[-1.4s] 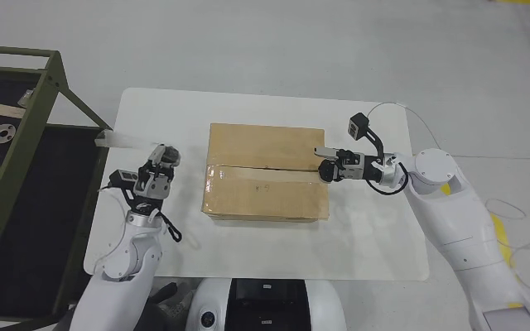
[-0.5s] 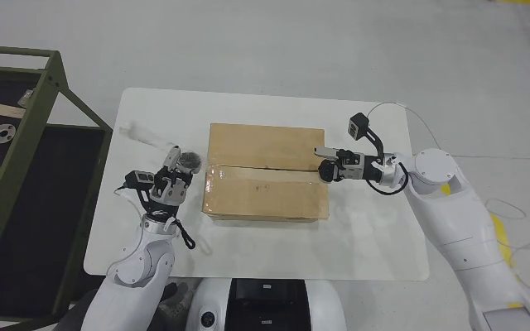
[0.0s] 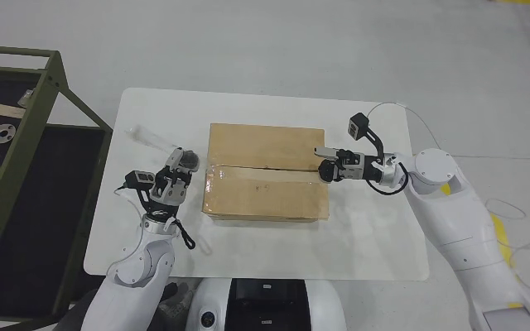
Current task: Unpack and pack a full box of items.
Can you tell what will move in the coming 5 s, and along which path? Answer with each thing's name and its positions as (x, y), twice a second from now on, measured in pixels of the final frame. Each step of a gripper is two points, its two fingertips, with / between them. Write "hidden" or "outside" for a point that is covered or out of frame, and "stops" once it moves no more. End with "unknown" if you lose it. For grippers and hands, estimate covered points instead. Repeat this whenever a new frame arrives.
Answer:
clear packing tape strip: (165, 148) (173, 146) (182, 145) (212, 148) (233, 150) (241, 152) stops
robot's left gripper: (191, 151)/(178, 147) (191, 151)/(178, 147) (194, 149)/(173, 142) (226, 150)/(201, 140) (246, 154)/(230, 151) (255, 160)/(251, 159) (236, 151)/(220, 155) (183, 134)/(153, 129) (147, 126)/(118, 112) (120, 118)/(84, 102) (107, 115)/(66, 98)

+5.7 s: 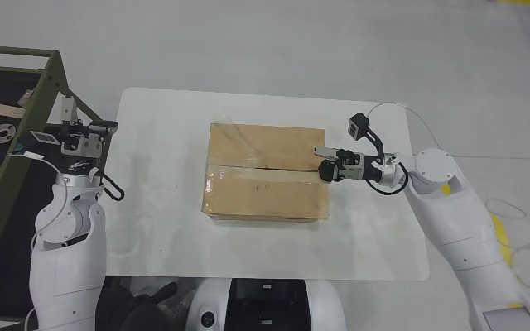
clear packing tape strip: (242, 152) (242, 152) (242, 152) (242, 152) (242, 152) (242, 152) (242, 158) (244, 161) hidden hidden (249, 165)
robot's right gripper: (316, 149)/(317, 172) (319, 144)/(318, 170) (296, 141)/(300, 167) (262, 138)/(273, 167) (262, 138)/(273, 167) (214, 134)/(236, 164) (174, 133)/(205, 163) (167, 137)/(204, 164) (172, 141)/(211, 164) (180, 145)/(220, 166) (191, 146)/(227, 168)

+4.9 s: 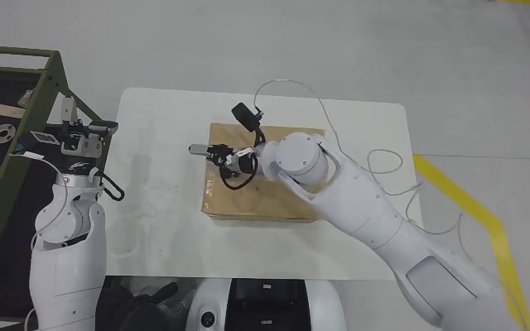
clear packing tape strip: (248, 165) (253, 165) (257, 166) (260, 167) (262, 167) stops
robot's right gripper: (189, 146)/(226, 169) (202, 144)/(237, 168) (219, 142)/(251, 168) (238, 141)/(267, 169) (259, 140)/(284, 171) (276, 139)/(299, 172) (297, 140)/(316, 175) (316, 141)/(331, 178) (315, 130)/(329, 164) (245, 137)/(270, 161) (182, 148)/(217, 167)

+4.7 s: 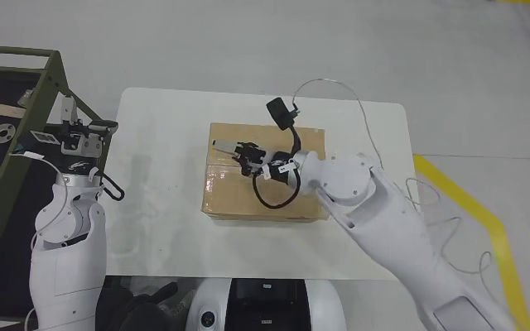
robot's right gripper: (214, 142)/(245, 163) (174, 148)/(209, 168) (171, 151)/(208, 172) (189, 153)/(221, 176) (224, 148)/(250, 175) (258, 146)/(282, 174) (282, 149)/(303, 179) (313, 147)/(325, 181) (333, 143)/(339, 178) (293, 134)/(305, 163) (235, 137)/(257, 162)

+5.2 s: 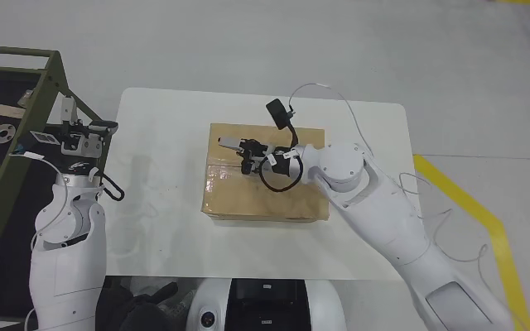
brown cardboard box: (266, 172) (266, 172) (266, 172) (266, 172) (266, 172) (266, 172) (266, 172) (266, 172) (265, 172) (260, 172) (255, 171)
robot's right gripper: (219, 138)/(244, 163) (190, 139)/(219, 163) (188, 133)/(216, 160) (211, 131)/(236, 159) (238, 134)/(261, 161) (279, 134)/(292, 166) (309, 132)/(317, 167) (325, 135)/(329, 170) (329, 135)/(332, 171) (317, 136)/(322, 171) (317, 133)/(323, 169)

